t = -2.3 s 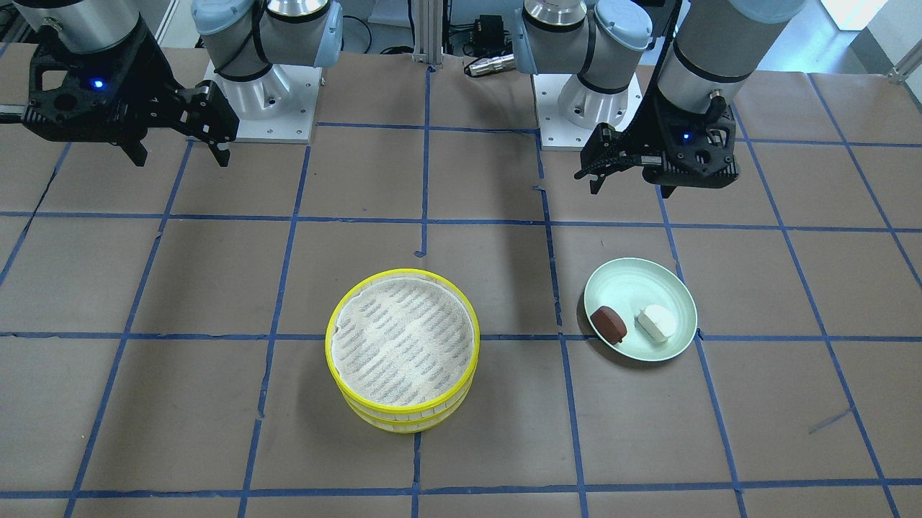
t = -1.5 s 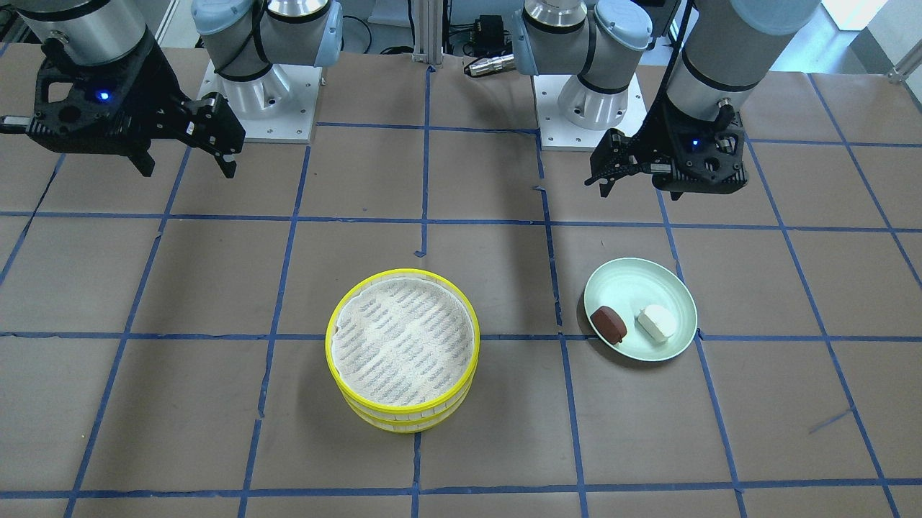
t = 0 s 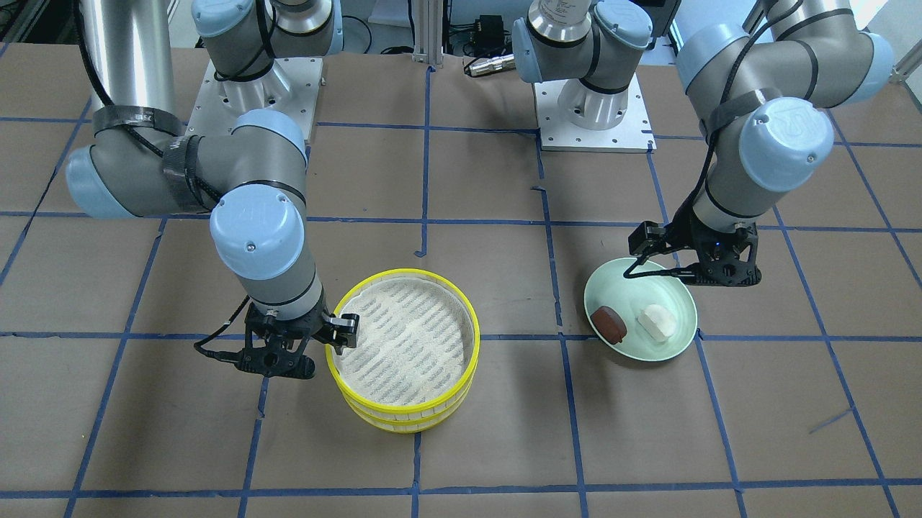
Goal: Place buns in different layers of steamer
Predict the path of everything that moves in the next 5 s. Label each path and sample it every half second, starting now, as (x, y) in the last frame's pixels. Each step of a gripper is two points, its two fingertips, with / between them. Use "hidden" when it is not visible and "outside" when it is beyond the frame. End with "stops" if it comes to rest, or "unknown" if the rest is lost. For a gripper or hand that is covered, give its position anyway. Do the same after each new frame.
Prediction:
yellow steamer layer with cloth liner: (402, 344) (402, 347) (380, 346) (317, 338) (254, 330) (210, 325) (210, 325) (210, 325) (210, 326) (226, 333) (265, 349)
white bun: (657, 322) (657, 322) (657, 322) (657, 322) (657, 322) (637, 324) (571, 331) (505, 337) (460, 352) (446, 362) (448, 359)
robot's left gripper: (698, 260)/(642, 259) (689, 285)/(636, 285) (689, 290)/(639, 291) (685, 303)/(638, 304) (681, 311)/(637, 312) (666, 314)/(657, 315) (670, 306)/(664, 306) (530, 301)/(525, 301) (450, 353)/(444, 353) (467, 355)/(424, 355) (558, 337)/(498, 337)
robot's right gripper: (344, 347)/(295, 341) (329, 344)/(324, 344) (322, 337)/(316, 336) (197, 327)/(191, 327) (146, 326)/(140, 326) (151, 324)/(145, 324) (151, 324)/(145, 324) (151, 325)/(145, 325) (149, 326)/(143, 326) stops

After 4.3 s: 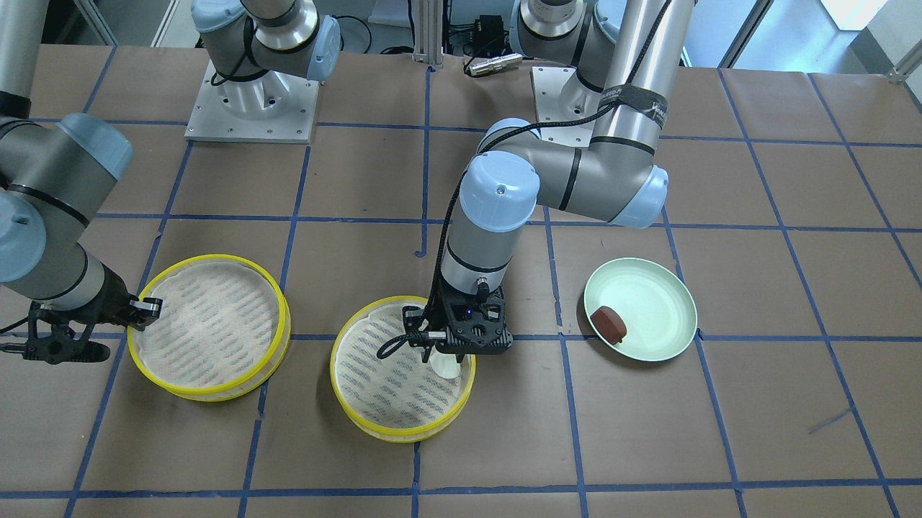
yellow steamer layer with cloth liner: (209, 327) (247, 342) (286, 357) (324, 372) (366, 369) (406, 365) (402, 359) (399, 354) stops
brown bun: (609, 324) (609, 324) (609, 324) (609, 324) (611, 325) (612, 327) (615, 327) (612, 327) (566, 318) (521, 309) (495, 305)
robot's left gripper: (455, 358)/(430, 359) (508, 348)/(448, 345) (615, 326)/(558, 325) (660, 321)/(607, 319) (652, 324)/(602, 323) (644, 326)/(601, 324) (629, 327)/(612, 326) (627, 329)/(624, 329) (598, 310)/(596, 310) (507, 299)/(504, 299) (503, 305)/(500, 305)
robot's right gripper: (149, 326)/(143, 325) (150, 327)/(145, 327) (157, 331)/(151, 330) (262, 341)/(258, 339) (335, 339)/(330, 337) (347, 337)/(342, 335) (345, 334)/(340, 332) (342, 328)/(337, 326) (342, 324)/(338, 322) (341, 320)/(337, 317) (338, 318)/(333, 316)

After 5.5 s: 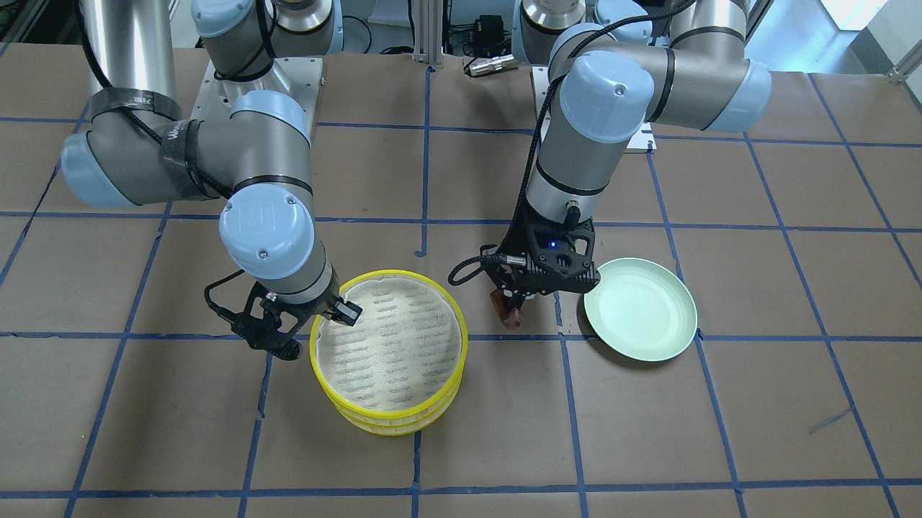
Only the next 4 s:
brown bun: (506, 308) (502, 312) (465, 311) (439, 320) (426, 337) (420, 346) stops
robot's left gripper: (514, 307)/(511, 307) (514, 313)/(511, 313) (477, 310)/(475, 310) (426, 322)/(422, 322) (441, 325)/(399, 323) (539, 328)/(477, 321) (630, 253)/(565, 254) (648, 202)/(583, 205) (650, 194)/(586, 201)
robot's right gripper: (333, 311)/(329, 309) (341, 312)/(325, 303) (285, 301)/(234, 276) (213, 194)/(148, 177) (251, 174)/(181, 167) (264, 175)/(194, 177) (260, 175)/(188, 176) stops

